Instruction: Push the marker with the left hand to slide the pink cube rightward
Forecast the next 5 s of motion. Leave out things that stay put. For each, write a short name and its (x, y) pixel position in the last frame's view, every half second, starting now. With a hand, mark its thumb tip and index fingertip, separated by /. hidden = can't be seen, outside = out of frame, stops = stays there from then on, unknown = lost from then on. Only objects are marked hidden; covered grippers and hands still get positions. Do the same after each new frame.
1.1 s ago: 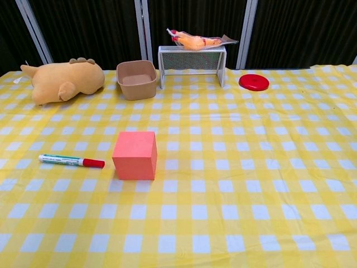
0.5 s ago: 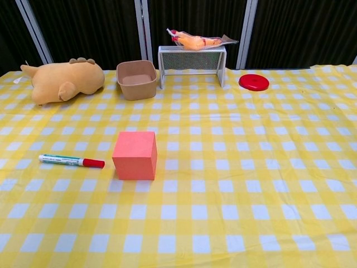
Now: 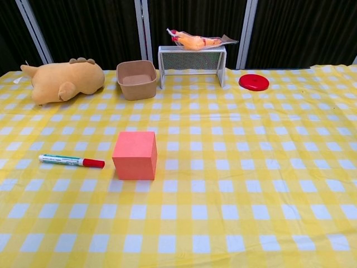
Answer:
marker with red cap: (72, 161) (72, 161) (72, 161) (72, 161) (72, 161) (74, 160) (88, 161) (114, 160) (135, 161) (156, 160) (169, 160)
pink cube: (136, 155) (136, 155) (136, 155) (136, 155) (136, 155) (136, 155) (140, 155) (165, 155) (189, 155) (210, 155) (222, 154)
left robot hand: outside (9, 146)/(13, 127) (49, 160)/(55, 145) (62, 163)/(66, 152) (65, 166)/(67, 156) (67, 165)/(68, 155) (83, 166)/(83, 156) (108, 166)/(108, 156) (128, 166)/(128, 156) (148, 165)/(148, 155) (161, 166)/(161, 155)

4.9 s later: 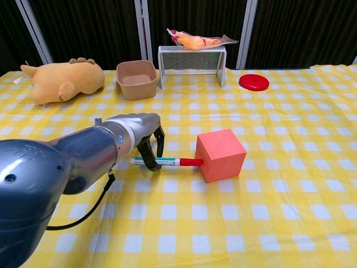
marker with red cap: (167, 162) (176, 155) (191, 156) (210, 156) (219, 156) (223, 153) (216, 152) (167, 140) (94, 134) (49, 143) (60, 156)
pink cube: (220, 155) (229, 151) (244, 151) (262, 152) (270, 151) (275, 150) stops
left robot hand: (160, 167)/(159, 157) (168, 160)/(168, 150) (184, 162)/(184, 152) (201, 162)/(201, 152) (209, 162)/(209, 151) (213, 159)/(214, 149) (209, 158)/(209, 148) (160, 147)/(161, 136) (88, 139)/(88, 130) (43, 148)/(44, 138) (28, 150)/(44, 106)

